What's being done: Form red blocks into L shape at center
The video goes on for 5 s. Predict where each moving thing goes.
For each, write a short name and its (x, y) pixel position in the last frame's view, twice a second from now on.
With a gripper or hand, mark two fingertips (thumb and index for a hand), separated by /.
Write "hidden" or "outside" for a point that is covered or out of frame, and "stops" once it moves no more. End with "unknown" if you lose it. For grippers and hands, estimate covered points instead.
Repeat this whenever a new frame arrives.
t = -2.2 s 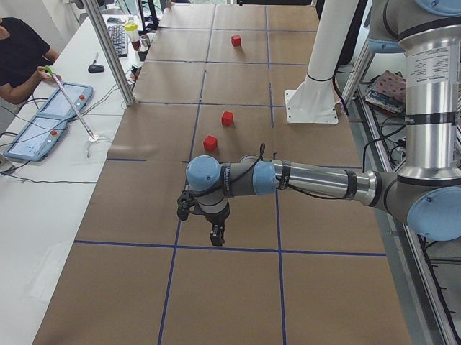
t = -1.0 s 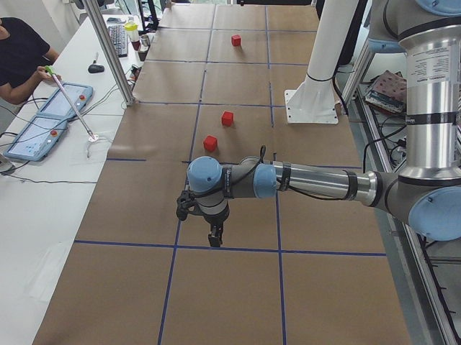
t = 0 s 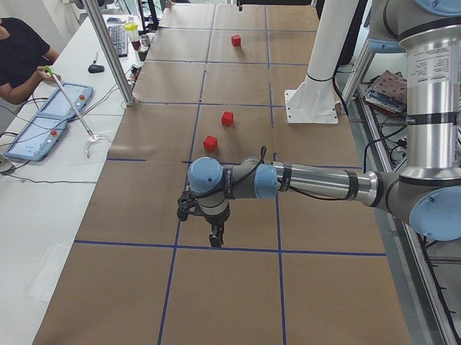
red cube: (236, 40) (236, 40) (236, 40) (236, 40) (237, 42) (237, 46) (238, 51) (239, 59) (241, 75) (243, 88) (242, 95)
person's left hand: outside outside outside outside outside outside outside (29, 53)/(34, 57) (14, 32)/(13, 30) (3, 17)/(0, 12) (2, 18)/(0, 13)
robot's right gripper: (242, 13)/(240, 9) (240, 28)/(236, 23) (240, 37)/(236, 31) (238, 41)/(234, 34) (240, 44)/(235, 38) (239, 45)/(236, 40) (238, 46)/(236, 43) (240, 64)/(239, 61) (243, 80)/(243, 76) (242, 94)/(243, 89) (241, 100)/(242, 95)

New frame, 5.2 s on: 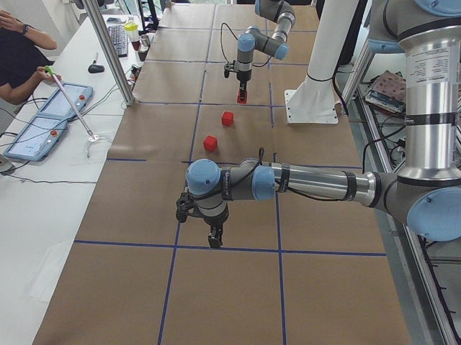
person's left hand: (2, 18)/(0, 13) (2, 18)/(0, 13) (2, 19)/(0, 13) (2, 18)/(0, 13) (2, 17)/(0, 12) (2, 18)/(0, 13) (2, 18)/(0, 13) (6, 21)/(4, 16) (13, 25)/(11, 20) (14, 16)/(11, 11) (14, 7)/(12, 3)
robot's left gripper: (219, 243)/(223, 218) (219, 243)/(223, 218) (220, 244)/(224, 218) (220, 244)/(224, 219) (220, 244)/(224, 219) (220, 243)/(224, 218) (219, 241)/(223, 216) (213, 228)/(221, 205) (209, 185)/(220, 167) (222, 130)/(232, 115) (227, 119)/(237, 107)
robot's right gripper: (241, 102)/(242, 96) (243, 104)/(244, 98) (244, 105)/(245, 99) (245, 105)/(246, 99) (246, 106)/(246, 100) (247, 106)/(247, 98) (246, 101)/(246, 92) (242, 83)/(242, 75) (238, 70)/(238, 63) (238, 66)/(239, 59) (238, 66)/(239, 59)

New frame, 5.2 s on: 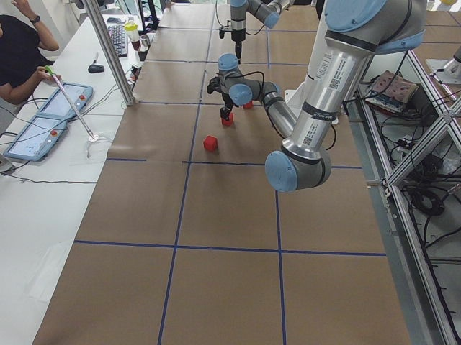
red cube: (228, 119) (228, 119) (228, 119) (228, 119) (228, 119) (228, 119) (227, 113) (227, 107) (228, 103) (232, 102) (236, 102)
person's left hand: (14, 4)/(12, 0) (12, 14)/(7, 9) (10, 20)/(3, 15) (10, 20)/(3, 14) (8, 21)/(3, 15) (7, 22)/(2, 17) outside outside outside outside outside
robot's left gripper: (228, 120)/(236, 108) (227, 119)/(235, 106) (225, 118)/(232, 105) (224, 119)/(230, 107) (226, 120)/(231, 108) (227, 123)/(231, 113) (225, 121)/(228, 114) (221, 112)/(223, 105) (231, 106)/(231, 99) (236, 105)/(237, 99) (239, 105)/(239, 99)
robot's right gripper: (238, 65)/(239, 58) (237, 62)/(238, 55) (234, 58)/(235, 51) stops

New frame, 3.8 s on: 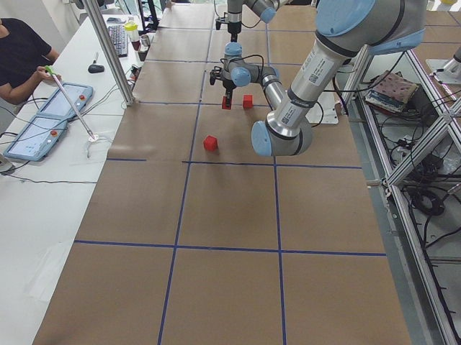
red cube: (226, 103) (230, 102) (235, 102) (239, 101) (240, 101) (241, 101) (241, 102) (241, 102) (241, 102) (241, 102) hidden
robot's left gripper: (228, 107)/(229, 101) (235, 105)/(235, 99) (238, 105)/(239, 99) (240, 106)/(241, 99) (241, 106)/(242, 99) (241, 105)/(242, 99) (242, 106)/(242, 100) (241, 106)/(242, 97) (232, 101)/(233, 91) (213, 116)/(218, 106) (204, 126)/(210, 116)

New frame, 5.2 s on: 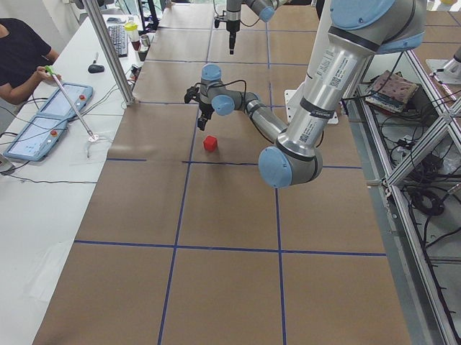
red cube: (210, 143) (210, 143) (210, 143) (210, 143) (211, 143) (211, 142) (212, 138) (215, 124) (220, 118) (228, 114) (236, 110)
robot's left gripper: (202, 130)/(209, 120) (202, 135)/(208, 124) (202, 138)/(208, 127) (202, 145)/(209, 134) (204, 148)/(211, 136) (205, 147)/(212, 136) (207, 143)/(211, 135) (212, 129)/(212, 121) (223, 116)/(217, 110) (235, 110)/(226, 107) (241, 113)/(232, 111)

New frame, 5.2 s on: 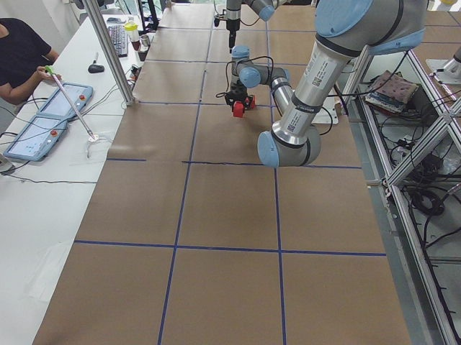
robot's left gripper: (243, 113)/(233, 112) (244, 111)/(235, 111) (244, 111)/(235, 111) (246, 109)/(236, 110) (245, 108)/(236, 109) (246, 109)/(236, 109) (246, 109)/(236, 109) (245, 108)/(236, 109) (246, 108)/(235, 109) (249, 106)/(233, 107) (250, 100)/(234, 99)

